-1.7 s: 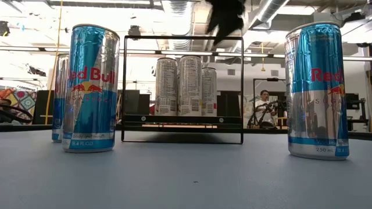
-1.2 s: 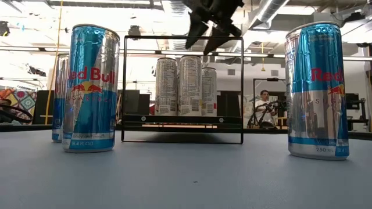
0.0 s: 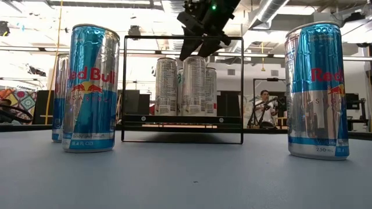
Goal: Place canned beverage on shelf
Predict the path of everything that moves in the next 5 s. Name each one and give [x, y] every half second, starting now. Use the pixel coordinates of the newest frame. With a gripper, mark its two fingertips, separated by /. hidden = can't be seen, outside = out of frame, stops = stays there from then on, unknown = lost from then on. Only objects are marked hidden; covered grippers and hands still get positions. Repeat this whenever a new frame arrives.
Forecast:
robot's right gripper: [183, 59]/[197, 62] [179, 55]/[192, 59] [192, 39]/[192, 42] [193, 47]/[189, 52] [190, 58]/[187, 62] [184, 46]/[183, 51] [190, 36]/[189, 43] [188, 47]/[186, 54] [193, 51]/[190, 58] [187, 60]/[185, 66] [191, 63]/[189, 69]

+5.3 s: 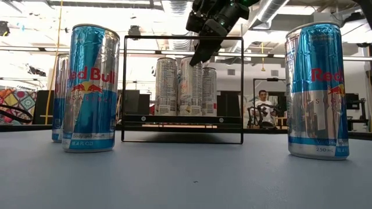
robot's right gripper: [191, 63]/[189, 68] [191, 66]/[190, 69] [188, 66]/[190, 69] [186, 64]/[190, 69] [185, 65]/[192, 69] [185, 64]/[194, 69] [186, 65]/[197, 70] [186, 65]/[196, 70] [187, 64]/[200, 70] [250, 43]/[256, 53] outside

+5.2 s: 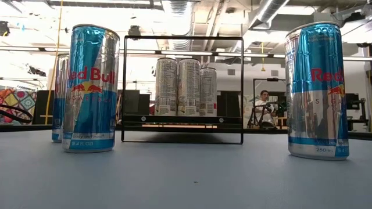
white slim beverage can: hidden hidden hidden hidden hidden hidden hidden hidden [328, 59] [271, 75] [239, 78]
robot's right gripper: outside outside outside outside outside outside outside outside [321, 24]/[344, 27] [261, 55]/[277, 56] [217, 58]/[231, 61]

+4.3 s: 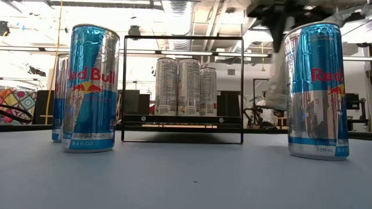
white slim beverage can: [284, 74] [252, 77] [220, 80] [229, 78] [237, 76] [245, 75] [255, 80] [237, 79] [227, 82] [225, 84] [224, 85]
robot's right gripper: [282, 50]/[300, 51] [228, 56]/[243, 58] [218, 62]/[231, 64] [217, 59]/[230, 63] [217, 58]/[229, 62] [259, 57]/[270, 61] [254, 60]/[266, 63] [233, 61]/[244, 64] [227, 69]/[237, 71] [225, 67]/[235, 69] [225, 67]/[235, 69]

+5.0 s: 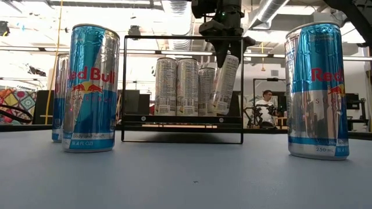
white slim beverage can: [224, 85] [224, 86] [223, 88] [221, 87] [217, 86] [214, 85] [214, 88] stops
robot's right gripper: [225, 67]/[235, 69] [222, 66]/[233, 68] [222, 71]/[233, 73] [215, 67]/[226, 70] [217, 66]/[228, 70] [214, 65]/[224, 70] [214, 65]/[227, 71] [214, 62]/[227, 68] [209, 44]/[220, 52] [221, 35]/[216, 39] [224, 47]/[212, 48]

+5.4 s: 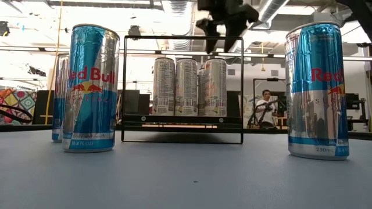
robot's right gripper: [223, 51]/[209, 53] [223, 63]/[209, 62] [222, 61]/[208, 62] [222, 62]/[209, 62] [219, 66]/[207, 67] [218, 69]/[208, 69] [217, 68]/[212, 70] [211, 68]/[209, 70] stops

